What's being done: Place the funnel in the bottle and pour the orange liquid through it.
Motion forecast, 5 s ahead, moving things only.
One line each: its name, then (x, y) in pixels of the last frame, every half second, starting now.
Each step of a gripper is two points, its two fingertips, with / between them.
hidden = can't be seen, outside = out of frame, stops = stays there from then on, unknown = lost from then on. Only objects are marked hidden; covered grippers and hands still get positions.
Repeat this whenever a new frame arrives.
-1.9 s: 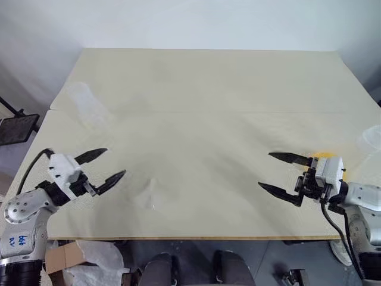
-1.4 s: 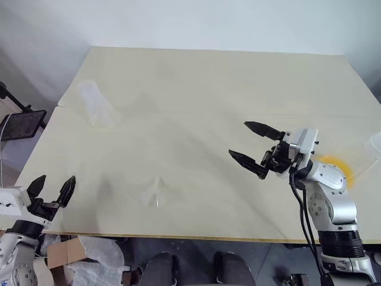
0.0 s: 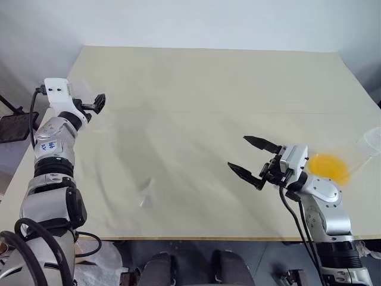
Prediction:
small frosted plastic flask: (94, 107) (105, 102) (175, 122) (214, 136) (233, 147) (231, 153) stops
left gripper: (73, 95)/(104, 94) (85, 88)/(113, 87) (172, 105)/(186, 117) (221, 116)/(229, 133) (241, 126)/(248, 144) (232, 130)/(238, 156) (189, 119)/(196, 147) (120, 148)/(131, 173) (109, 180)/(122, 204) (138, 178)/(151, 201) (141, 183)/(146, 192)
right gripper: (243, 136)/(227, 162) (244, 141)/(228, 166) (272, 148)/(251, 172) (286, 151)/(261, 174) (287, 150)/(261, 174) (284, 149)/(259, 173) (275, 150)/(255, 177) (247, 164)/(241, 199) (240, 174)/(239, 211) (254, 176)/(249, 209) (257, 173)/(248, 204)

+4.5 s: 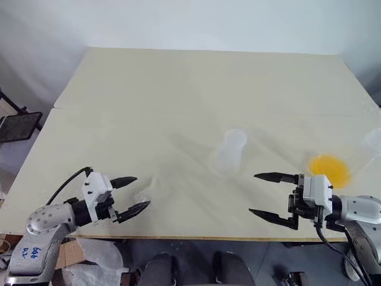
clear funnel: (155, 194) (152, 193) (160, 161) (193, 133) (220, 130) (230, 131) (235, 131) (238, 131) (240, 132) (238, 132) (236, 132)
left gripper: (138, 178)/(151, 201) (141, 183)/(146, 192) (155, 154)/(155, 158) (191, 126)/(192, 129) (219, 125)/(220, 128) (221, 118)/(225, 130) (227, 106)/(234, 125) (212, 113)/(220, 136) (173, 137)/(179, 163) (168, 147)/(173, 176) (168, 153)/(173, 182)
right gripper: (254, 176)/(249, 209) (257, 173)/(248, 204) (266, 168)/(253, 196) (290, 158)/(266, 182) (298, 153)/(269, 175) (294, 153)/(265, 174) (293, 151)/(263, 172) (315, 155)/(281, 172) (358, 163)/(317, 174) (380, 175)/(354, 180) (380, 155)/(363, 160)

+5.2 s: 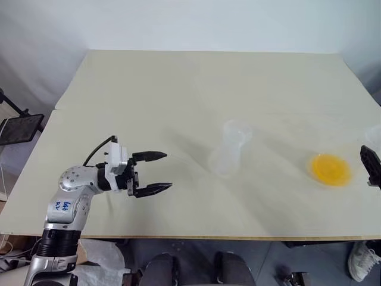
large clear conical flask: (346, 157) (329, 149) (306, 139) (284, 129) (271, 112) (273, 98) (279, 91) (281, 84) (281, 81) (282, 78) (283, 76)
left gripper: (167, 155)/(173, 184) (170, 153)/(176, 182) (174, 150)/(180, 179) (177, 146)/(184, 175) (187, 144)/(194, 173) (191, 144)/(199, 173) (193, 144)/(202, 173) (193, 143)/(202, 172) (193, 142)/(203, 171) (194, 141)/(204, 171) (196, 142)/(206, 172)
right gripper: (380, 139)/(363, 145) (355, 125)/(333, 134) (323, 114)/(301, 125) (291, 102)/(268, 116) (262, 90)/(247, 111) (249, 90)/(243, 117) (250, 89)/(248, 113) (249, 87)/(248, 111) stops

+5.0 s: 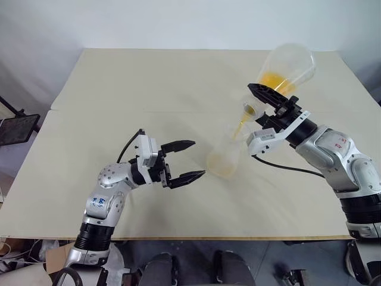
large clear conical flask: (283, 76) (285, 73) (286, 71) (286, 71) (286, 70) (287, 70) (288, 69) (289, 67) stops
left gripper: (196, 142)/(206, 172) (196, 142)/(207, 171) (196, 140)/(207, 168) (196, 139)/(208, 167) (197, 138)/(209, 166) (197, 137)/(210, 165) (198, 138)/(210, 165) stops

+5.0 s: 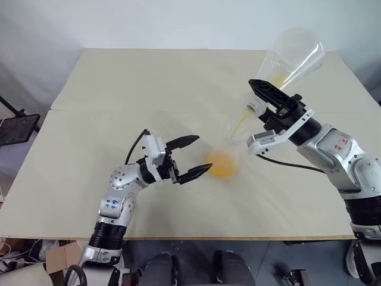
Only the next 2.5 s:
large clear conical flask: (290, 65) (289, 67) (287, 70) (287, 82) (297, 115) (337, 145)
right gripper: (248, 80)/(250, 106) (248, 82)/(250, 108) (248, 84)/(249, 110) (260, 86)/(254, 110) (313, 94)/(284, 104) (367, 120)/(335, 122)

